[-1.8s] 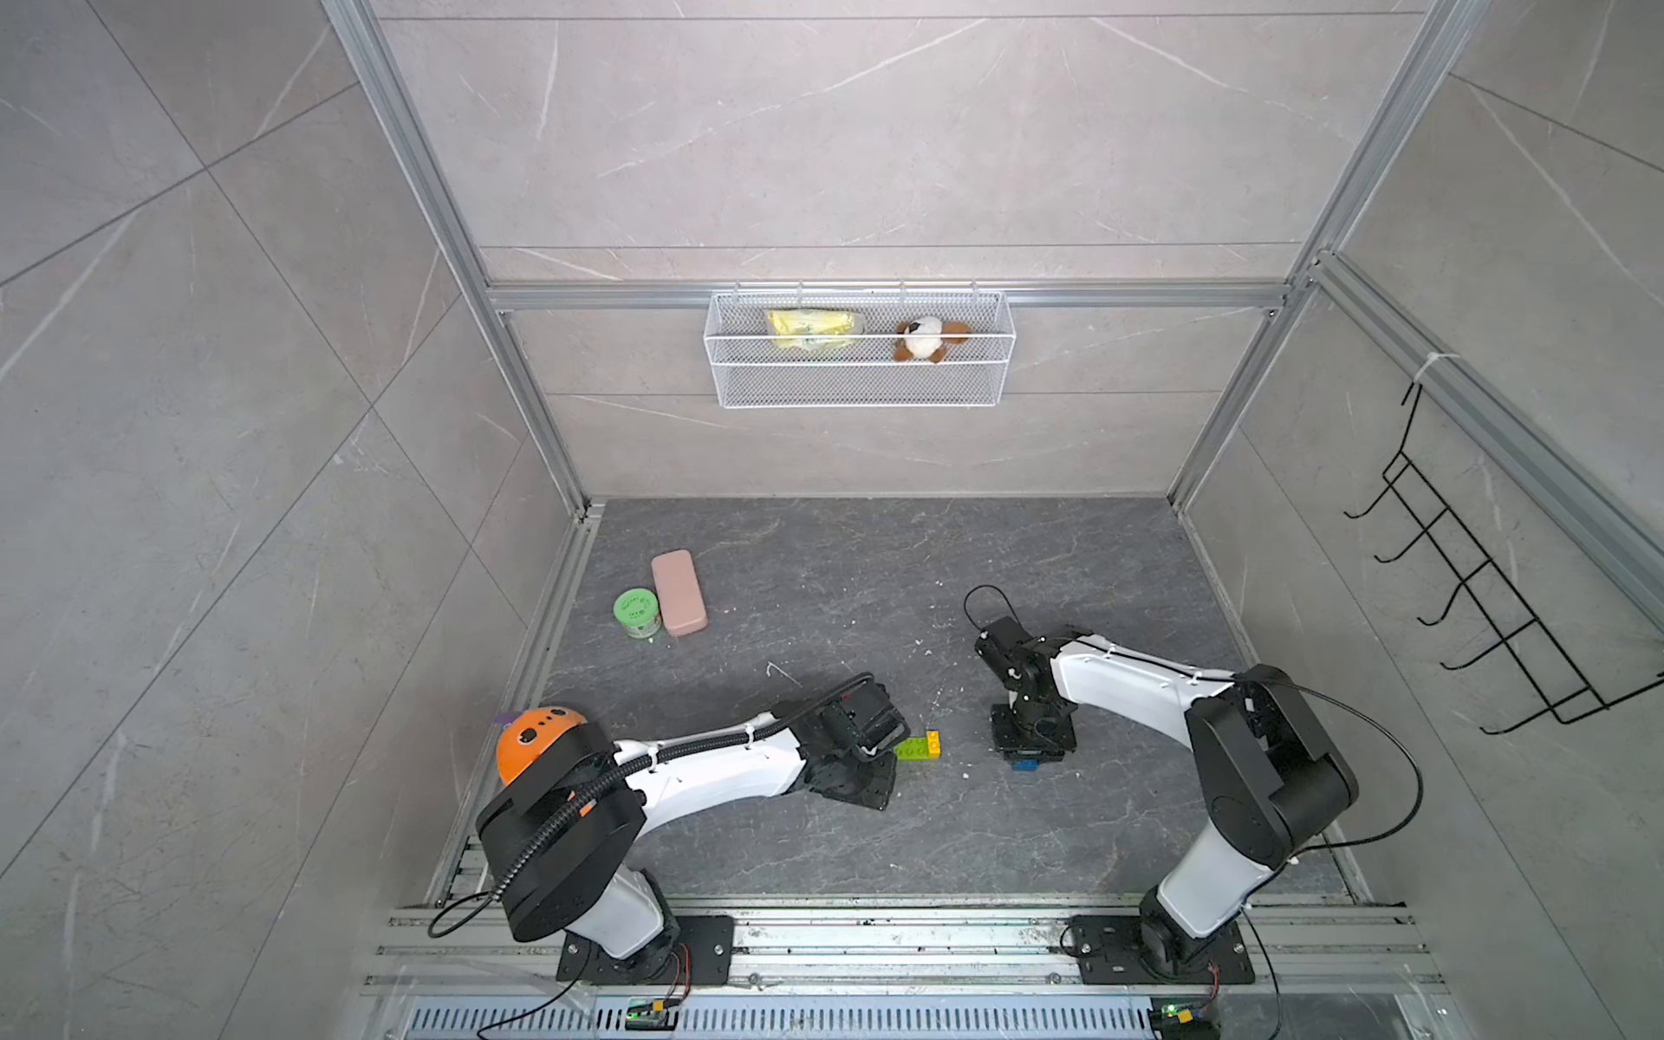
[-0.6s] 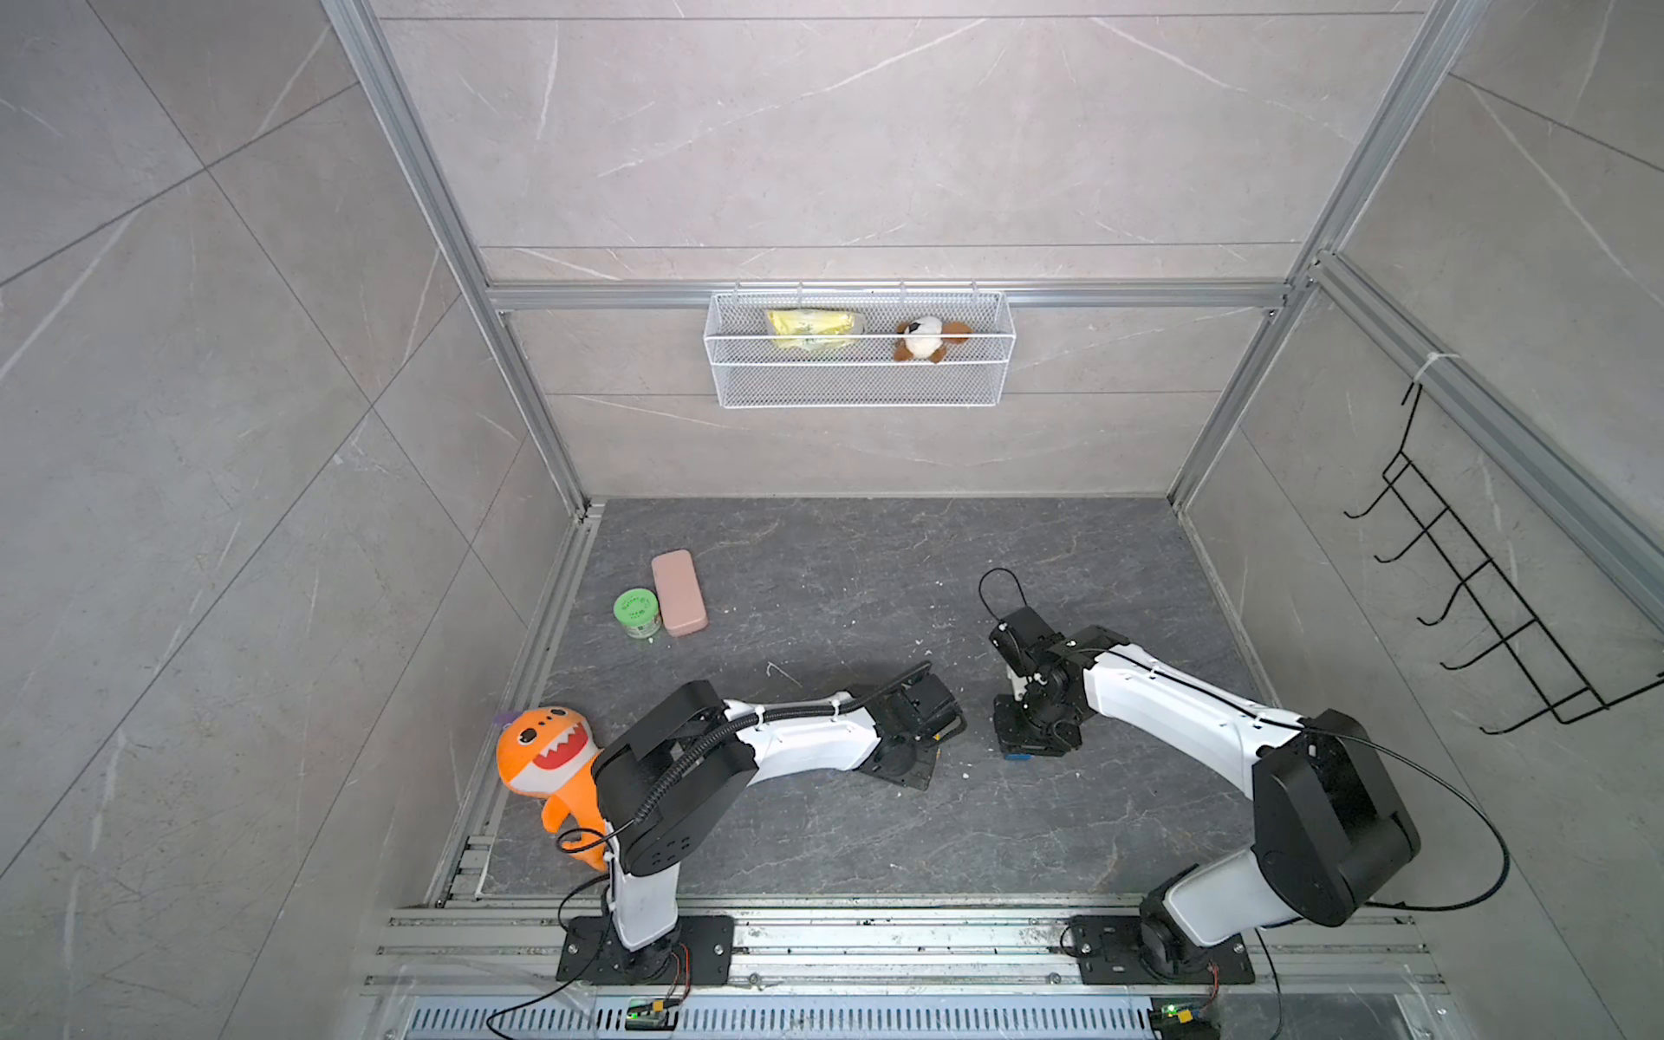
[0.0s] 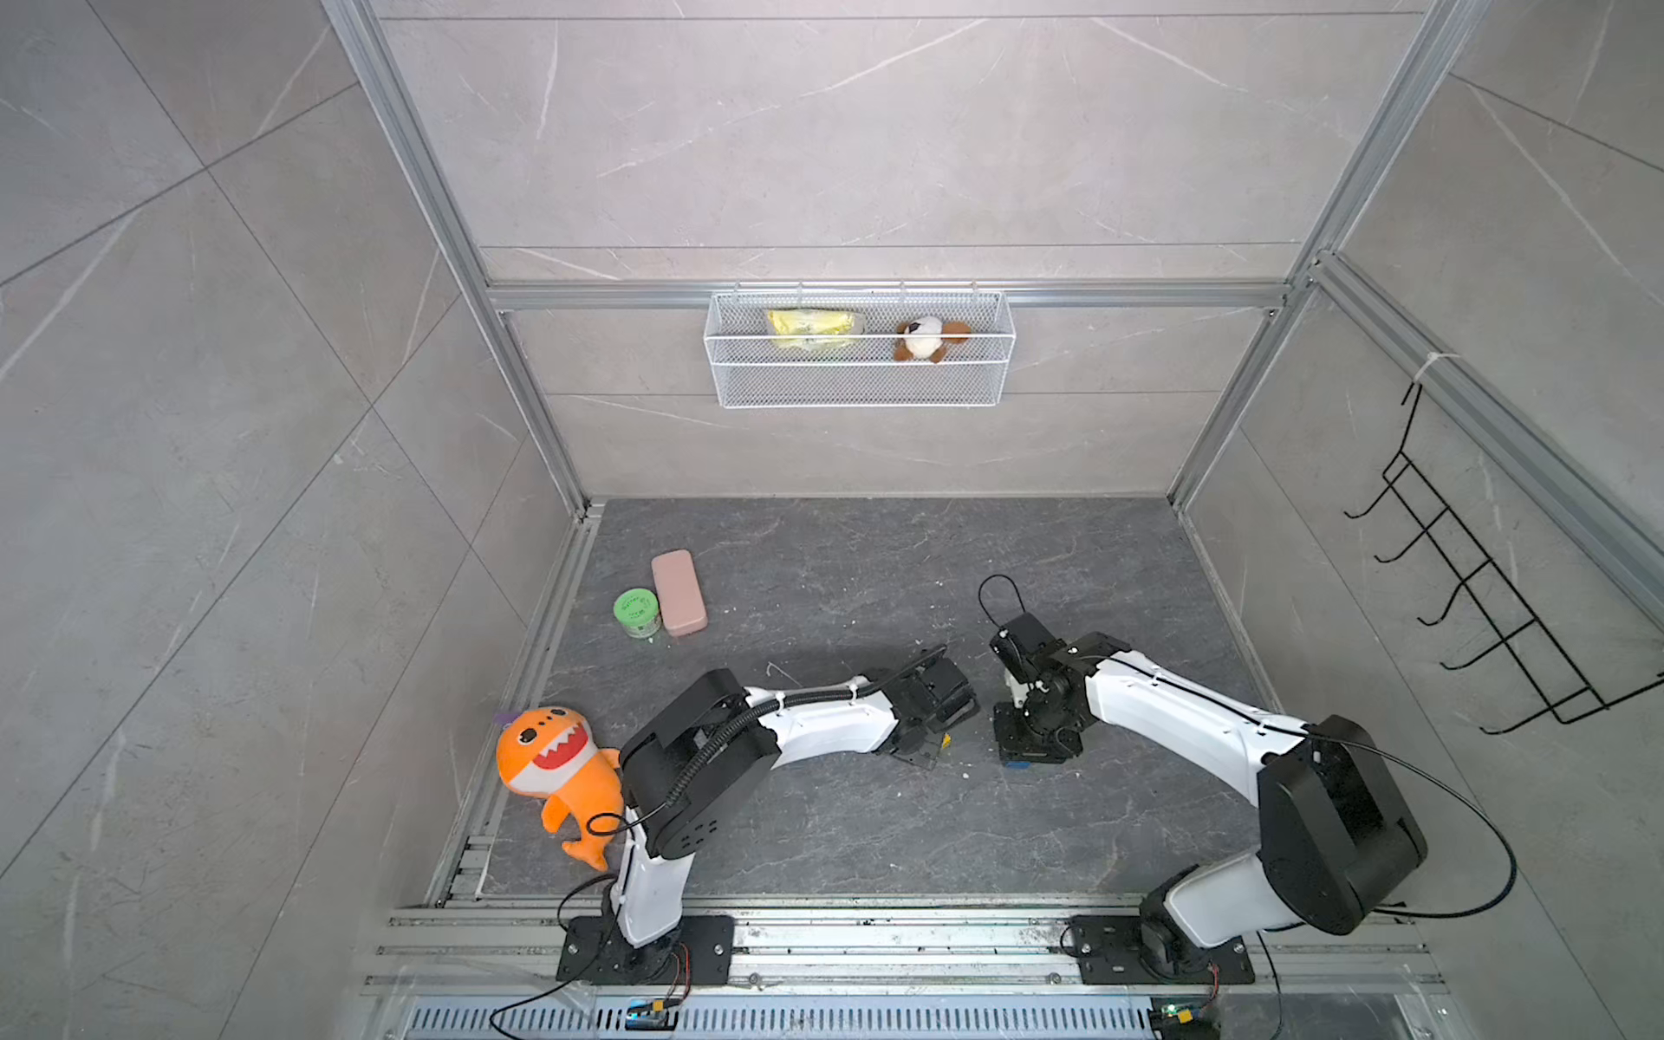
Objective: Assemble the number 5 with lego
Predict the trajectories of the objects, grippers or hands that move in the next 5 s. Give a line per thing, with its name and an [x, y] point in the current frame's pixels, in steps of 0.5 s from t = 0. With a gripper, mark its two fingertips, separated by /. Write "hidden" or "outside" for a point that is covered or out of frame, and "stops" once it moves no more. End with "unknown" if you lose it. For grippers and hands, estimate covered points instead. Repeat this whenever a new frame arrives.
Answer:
robot's left gripper: [909, 737]/[915, 739] [883, 733]/[897, 737] [878, 737]/[892, 741] [875, 744]/[890, 748] [846, 767]/[867, 772] [813, 773]/[836, 774] stops
robot's right gripper: [1004, 757]/[1025, 757] [1000, 763]/[1024, 762] [999, 764]/[1027, 761] [998, 765]/[1019, 762] [944, 726]/[963, 718] [931, 737]/[948, 727] stops

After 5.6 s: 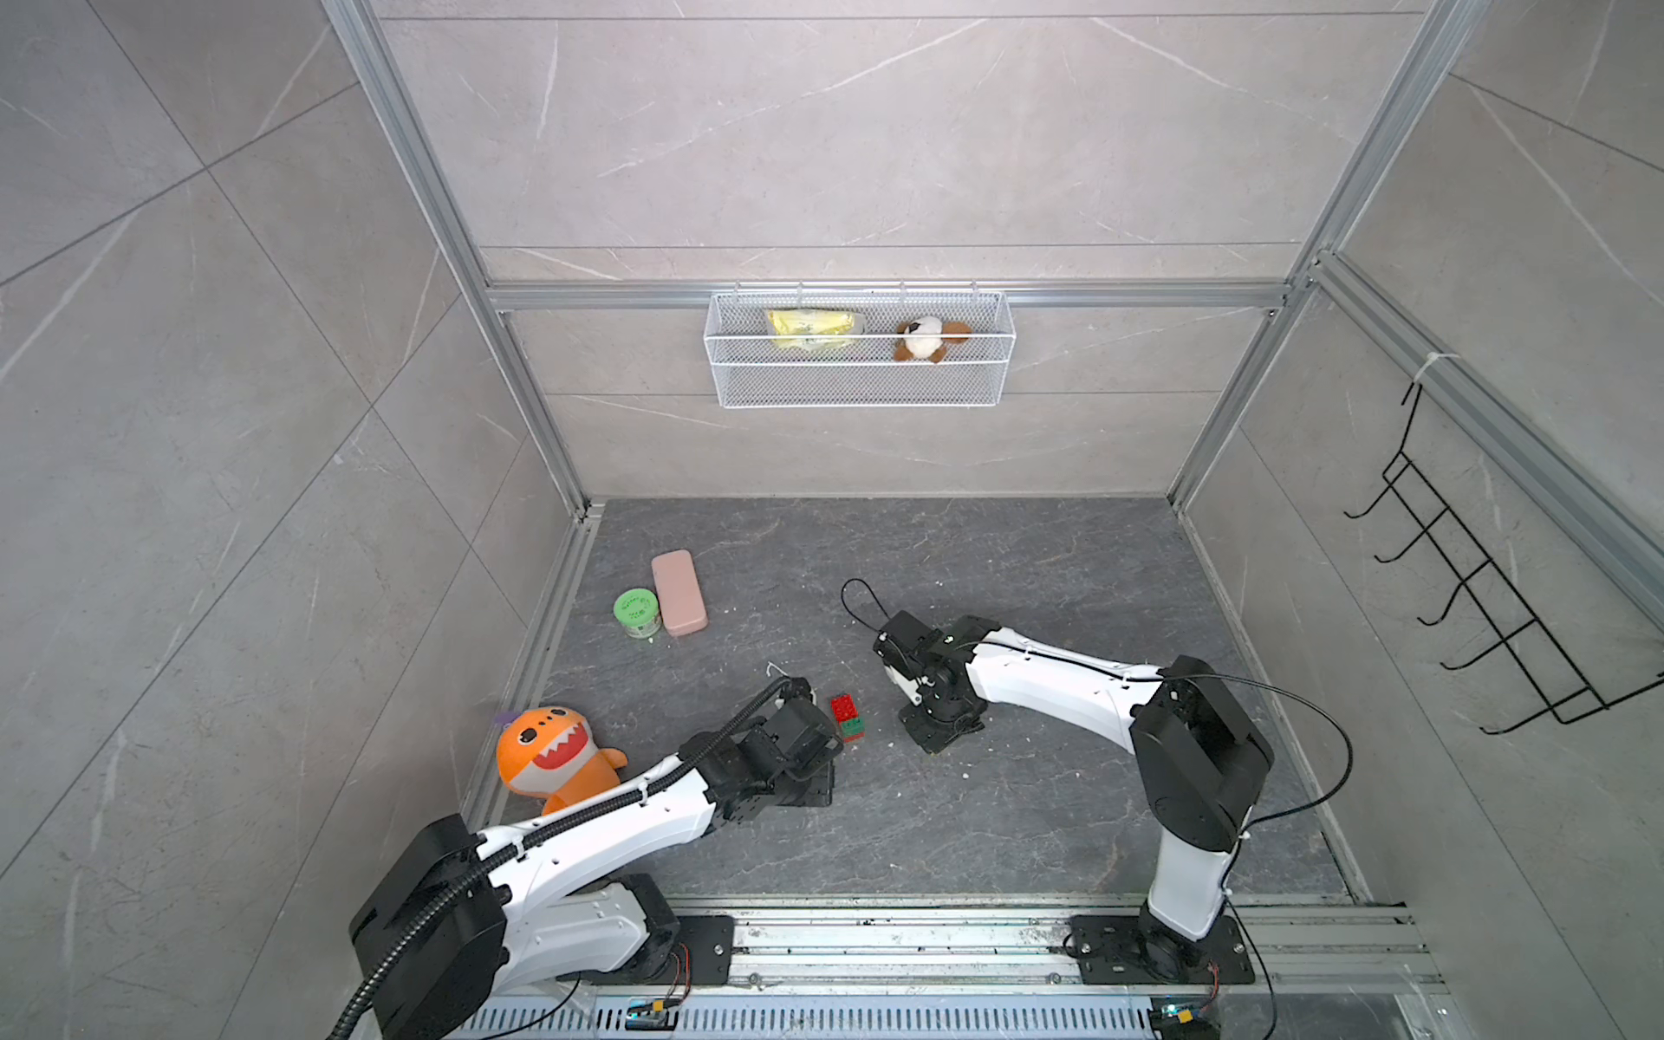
robot's left gripper: [809, 773]/[831, 773] [805, 775]/[827, 775] [804, 775]/[827, 775] [804, 775]/[827, 775] [803, 773]/[826, 773] [803, 772]/[826, 772] [803, 773]/[826, 773] [801, 774]/[824, 774] [801, 777]/[824, 777] [809, 778]/[834, 778] [819, 752]/[873, 751]
robot's right gripper: [929, 742]/[944, 730] [929, 742]/[944, 730] [928, 741]/[946, 729] [924, 746]/[951, 727] [907, 738]/[957, 706] [889, 729]/[940, 698] [902, 733]/[942, 711] [905, 732]/[935, 715] [908, 727]/[927, 717] [915, 731]/[933, 721] [929, 730]/[948, 720]

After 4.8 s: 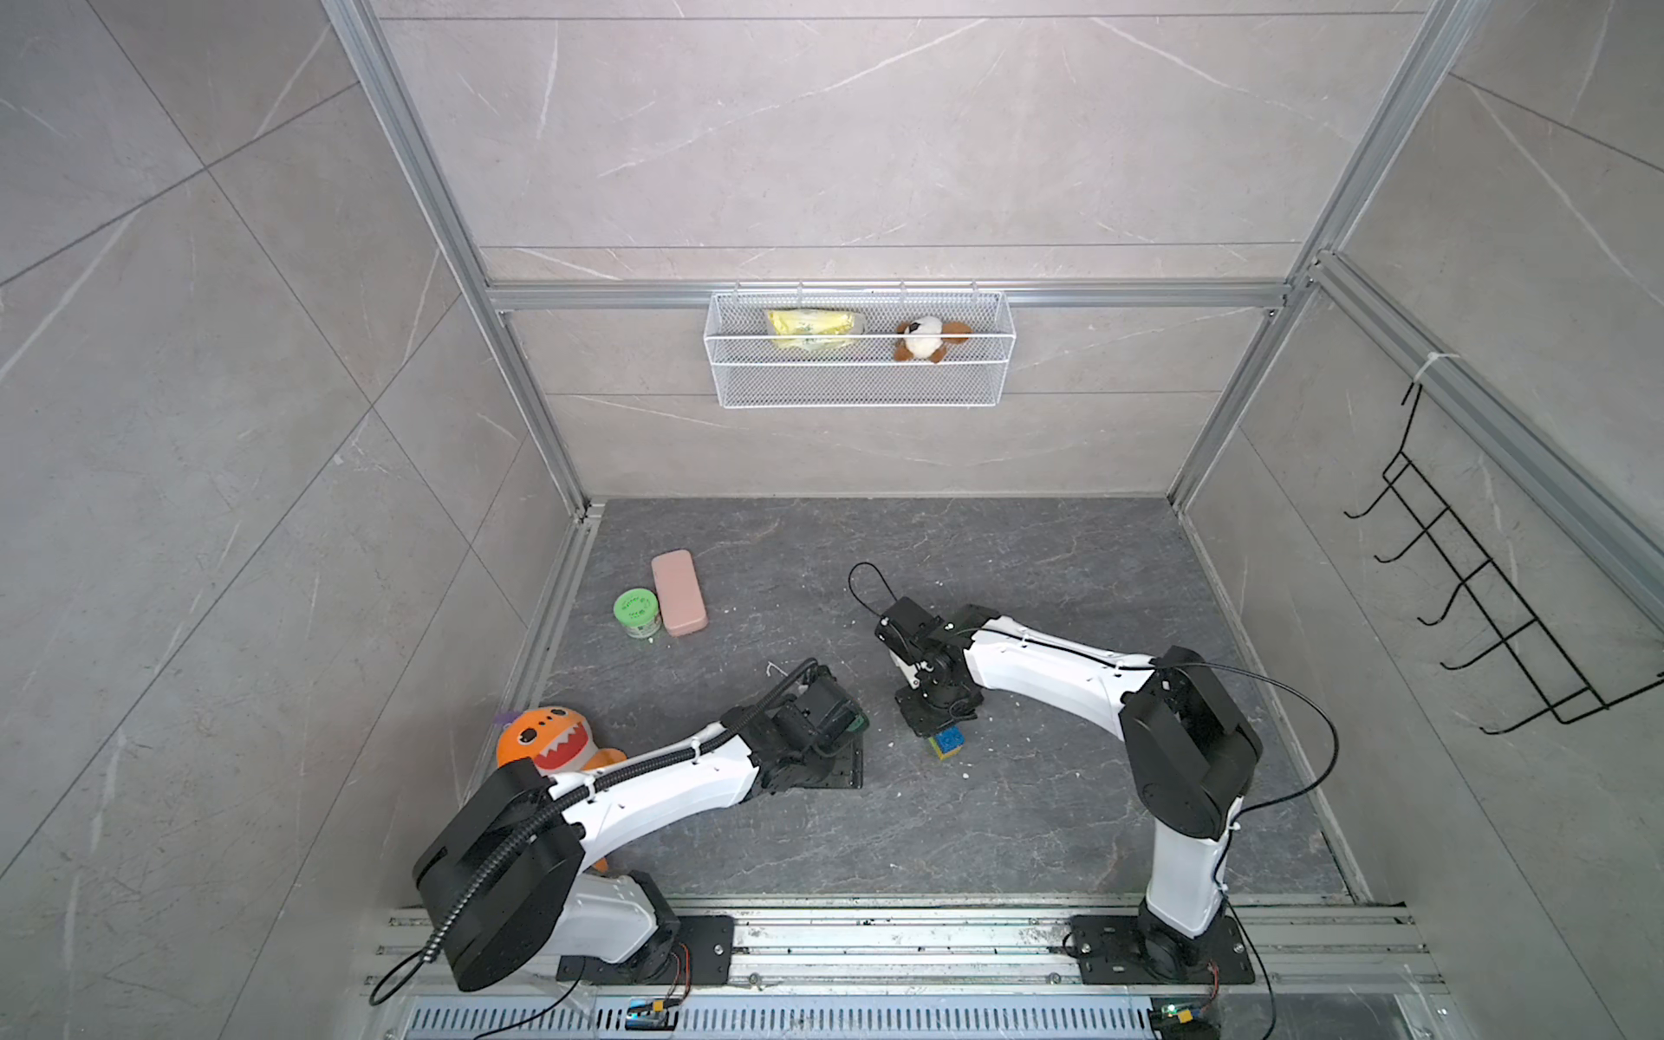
lime and yellow lego piece: [939, 744] [962, 751] [962, 751] [962, 751] [962, 751] [962, 752] [962, 753] [962, 754] [953, 751] [934, 745] [907, 733]
red and green lego piece: [853, 715] hidden hidden [831, 714] [828, 711] [835, 710] [847, 711] [859, 712] [876, 719] stops
robot's left gripper: [816, 762]/[861, 761] [825, 733]/[879, 731] [809, 733]/[858, 731] [756, 737]/[803, 728] [760, 721]/[802, 710] [771, 712]/[782, 707] [797, 703]/[801, 700] [834, 694]/[839, 691] [866, 692]/[877, 687] [824, 710]/[841, 703] [802, 753]/[820, 746]
robot's right gripper: [922, 727]/[940, 717] [942, 734]/[962, 725] [945, 729]/[964, 722] [942, 730]/[961, 723] [943, 730]/[961, 723] [942, 730]/[961, 723] [945, 734]/[964, 727] [944, 734]/[963, 727] [938, 738]/[956, 729] [910, 730]/[924, 719] [881, 724]/[894, 709]

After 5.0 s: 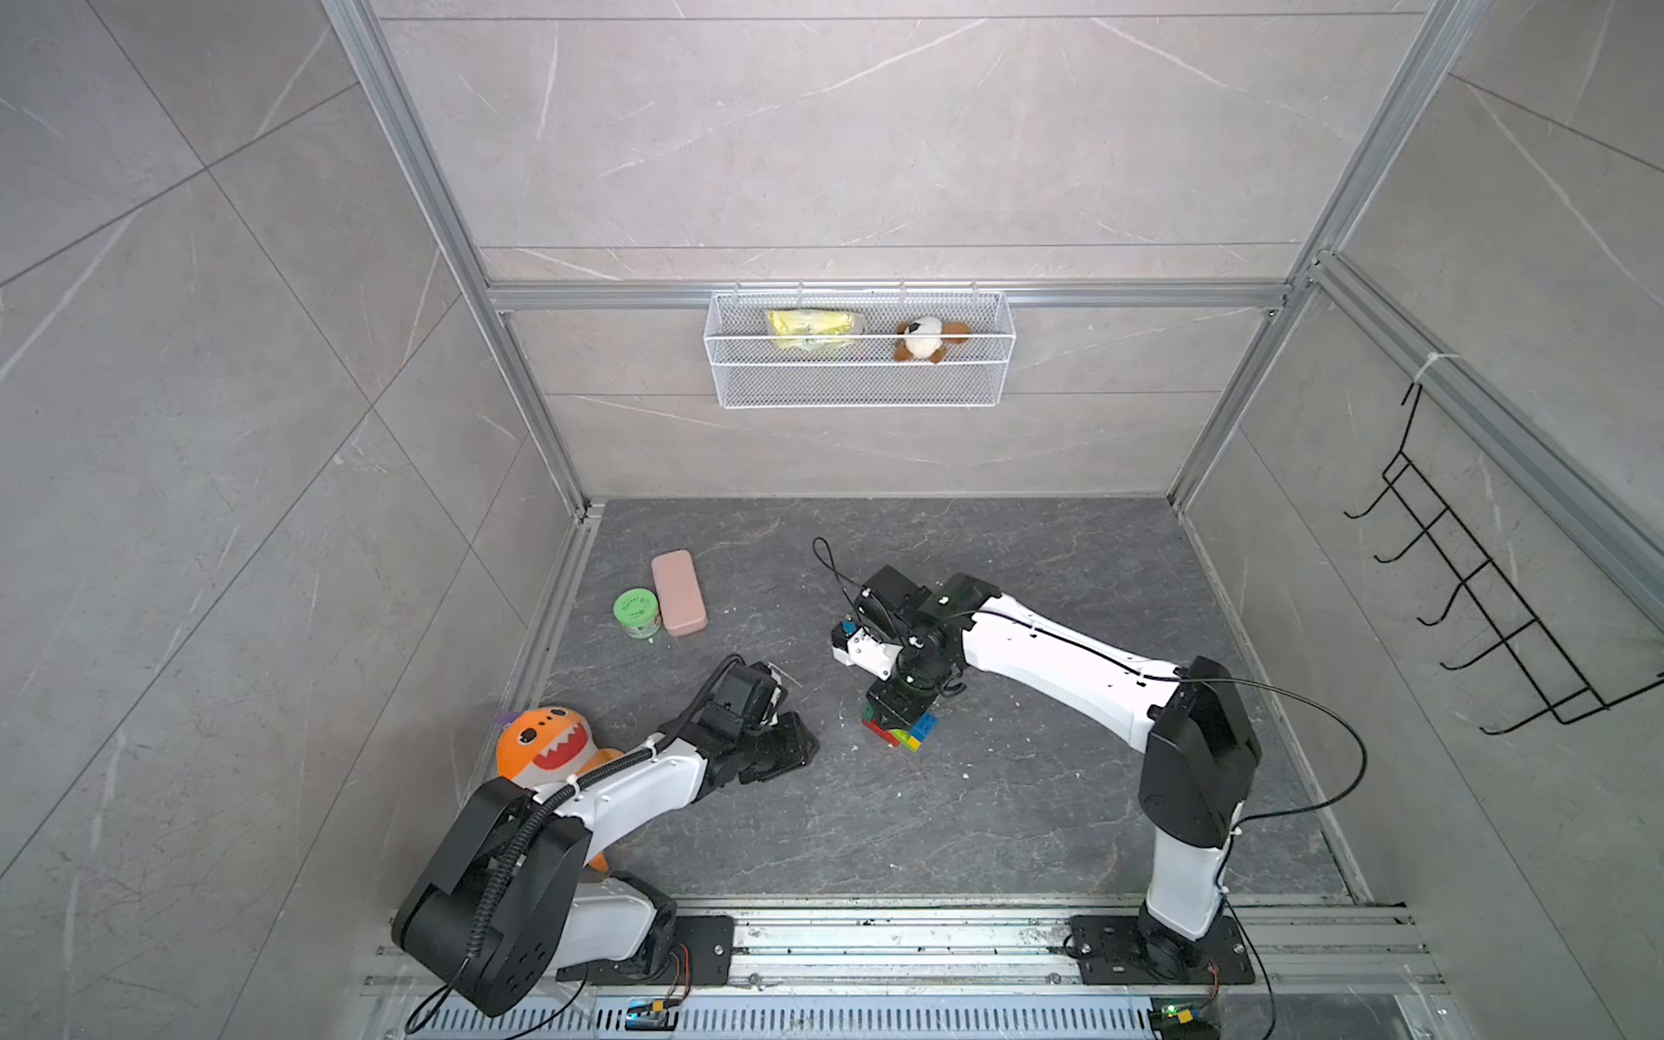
robot's right gripper: [882, 724]/[895, 709] [873, 724]/[885, 707] [866, 721]/[877, 704] [869, 717]/[881, 701] [869, 709]/[881, 693] [871, 713]/[883, 697] [872, 713]/[884, 698] [872, 714]/[885, 700] [871, 715]/[886, 698] [873, 721]/[897, 695] [869, 702]/[899, 672]

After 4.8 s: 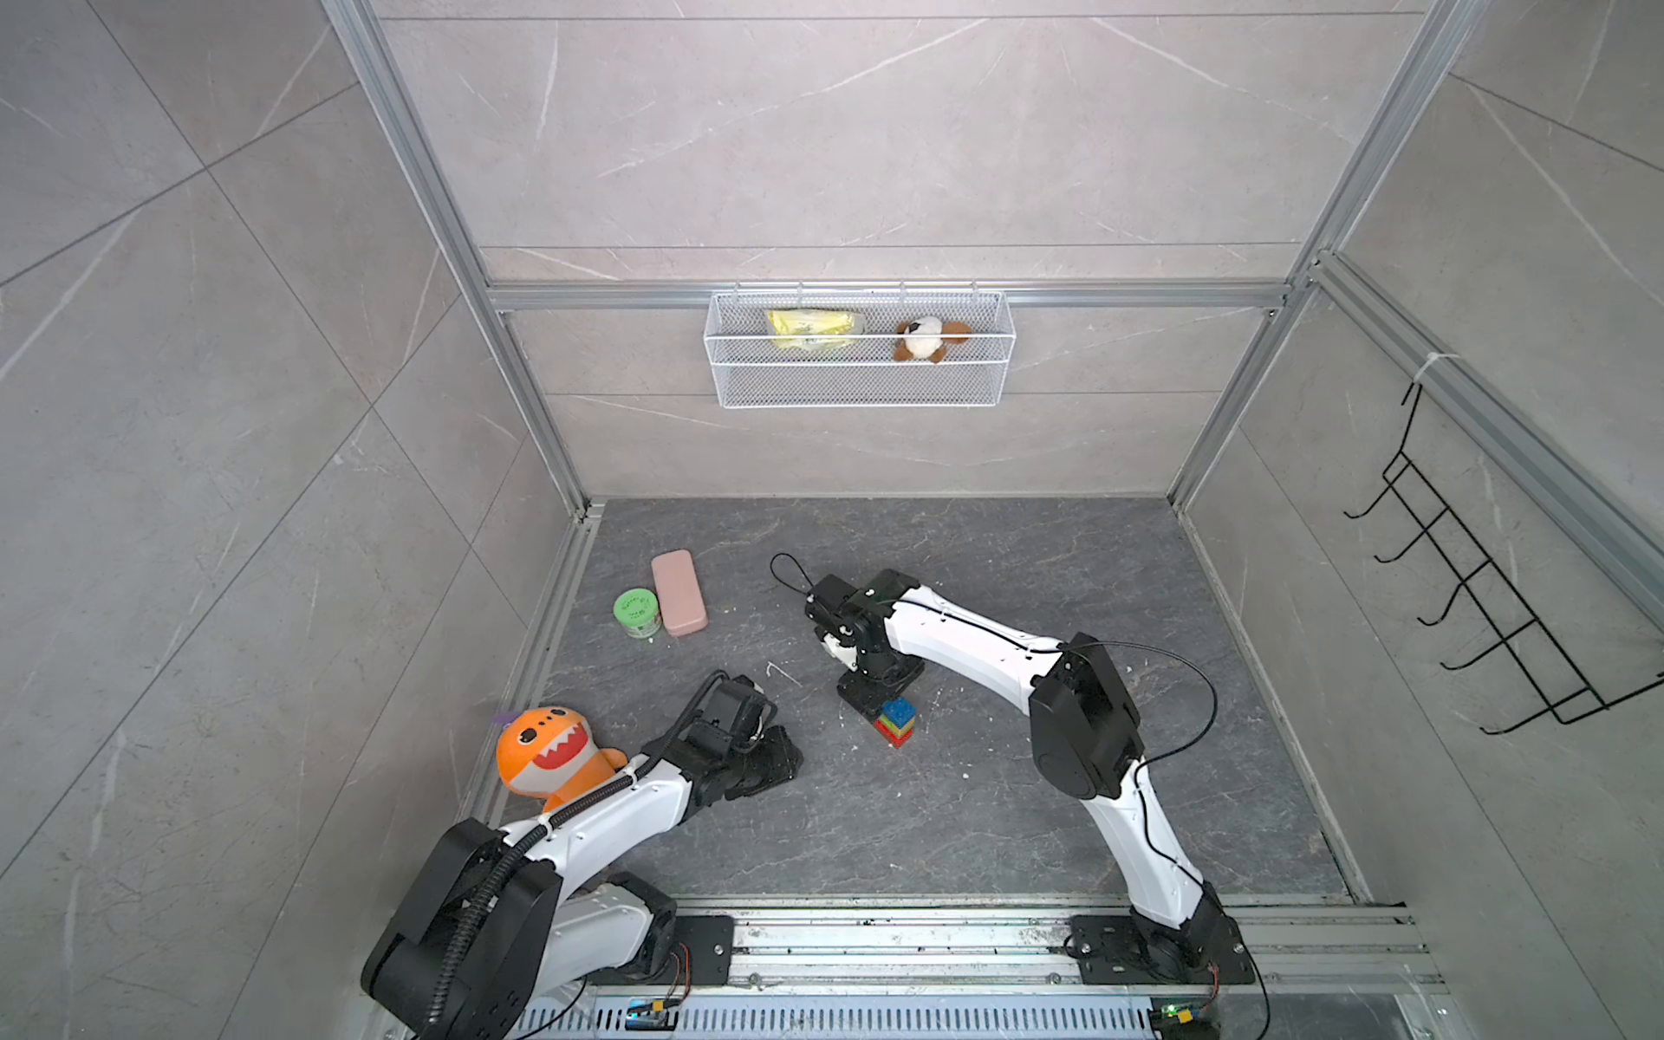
blue lego brick: [892, 702] [892, 702] [892, 702] [892, 702] [892, 702] [885, 706] [870, 707] [854, 706] stops
lime and yellow lego piece: [889, 720] [889, 720] [889, 720] [889, 720] [889, 720] [885, 722] [868, 723] stops
red and green lego piece: [889, 733] [889, 733] [889, 733] [889, 733] [889, 733] [885, 735] [868, 736] [853, 734] stops
robot's left gripper: [786, 765]/[804, 757] [792, 762]/[811, 754] [840, 735]/[860, 730] [838, 736]/[864, 731] [835, 736]/[862, 731] [830, 742]/[856, 736] [816, 744]/[842, 738] [794, 759]/[821, 751] [794, 761]/[821, 753] [804, 754]/[828, 747] [807, 722]/[831, 715]
robot's right gripper: [869, 714]/[898, 684] [897, 679]/[931, 655] [939, 701]/[971, 688] [930, 708]/[948, 704] [915, 718]/[927, 716] [901, 724]/[913, 724] [874, 752]/[886, 751] [855, 753]/[866, 753] [840, 751]/[854, 751] [884, 769]/[901, 768] [900, 765]/[922, 760]

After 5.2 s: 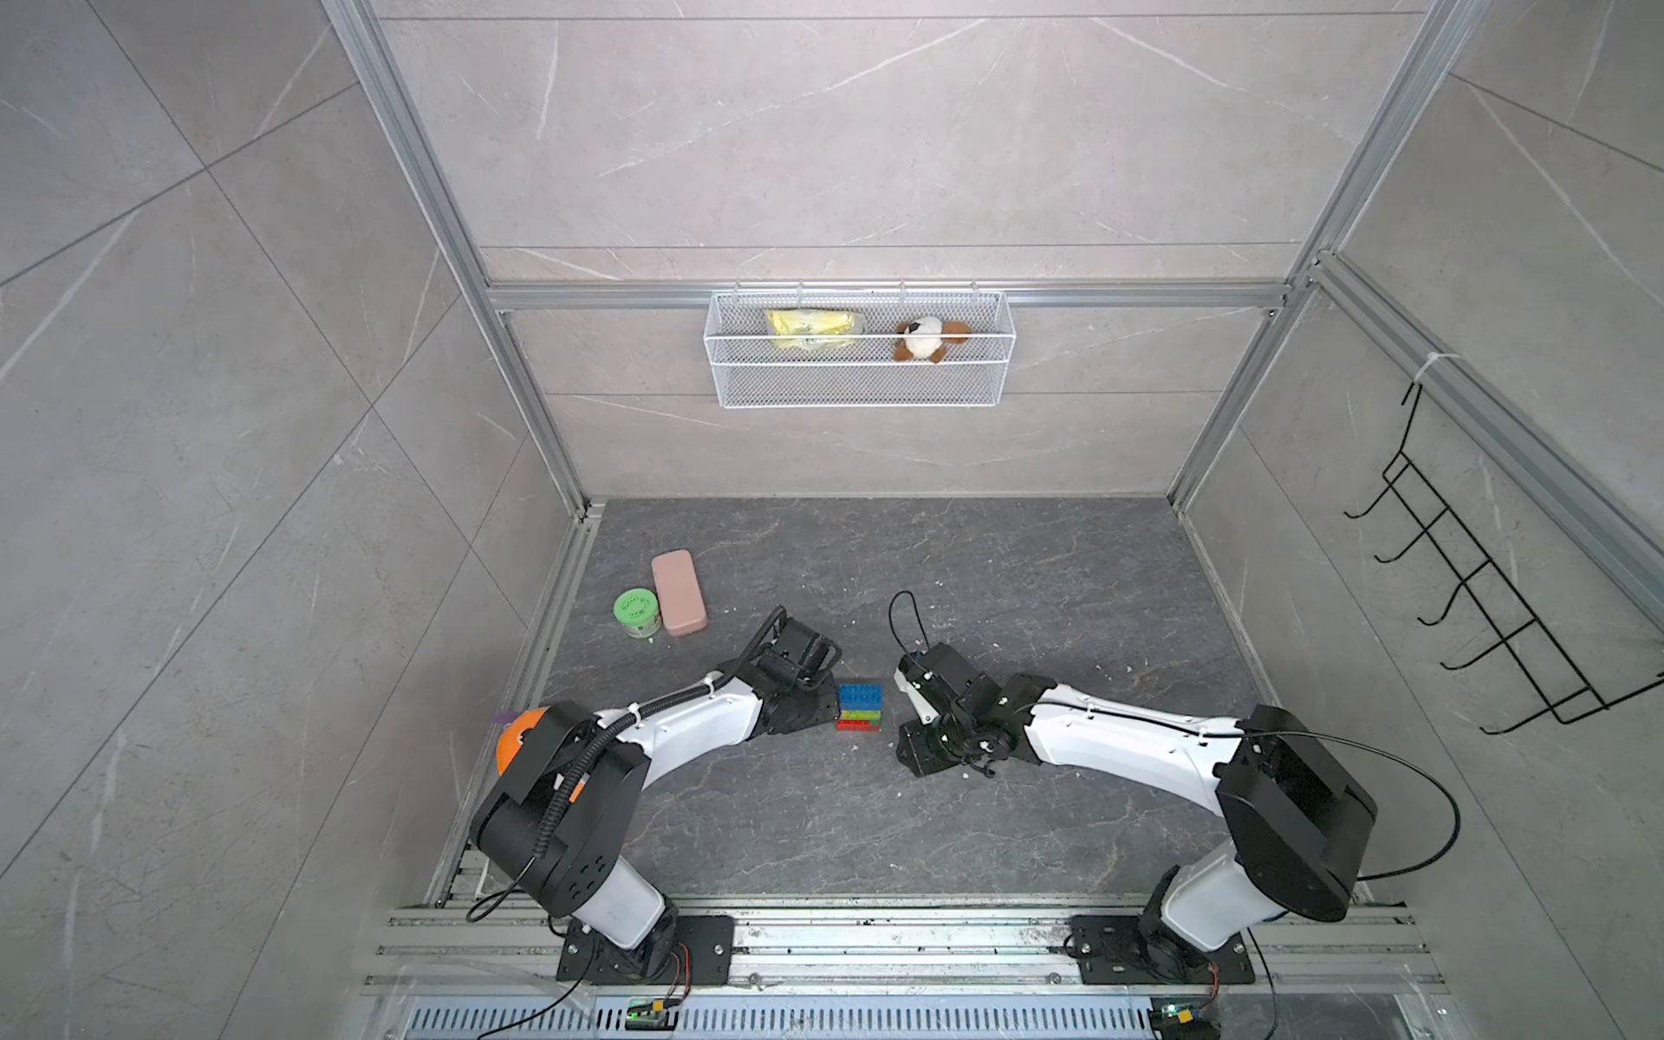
blue lego brick: [861, 694] [865, 690] hidden hidden hidden [868, 694] [887, 684] stops
robot's left gripper: [813, 707]/[836, 701] [809, 694]/[833, 687] [783, 717]/[807, 709] [773, 729]/[798, 720] [771, 727]/[796, 718] [770, 727]/[795, 718] [770, 728]/[795, 719] [769, 731]/[794, 722] [770, 730]/[795, 720] [769, 731]/[794, 722] [807, 691]/[836, 680]
robot's right gripper: [899, 757]/[921, 749] [889, 726]/[920, 708] [854, 708]/[889, 673] [844, 710]/[874, 675] [847, 704]/[870, 678] [853, 697]/[870, 678] [866, 678]/[884, 666] [877, 675]/[894, 669] [876, 673]/[897, 667] [883, 677]/[907, 671] [919, 707]/[946, 702]

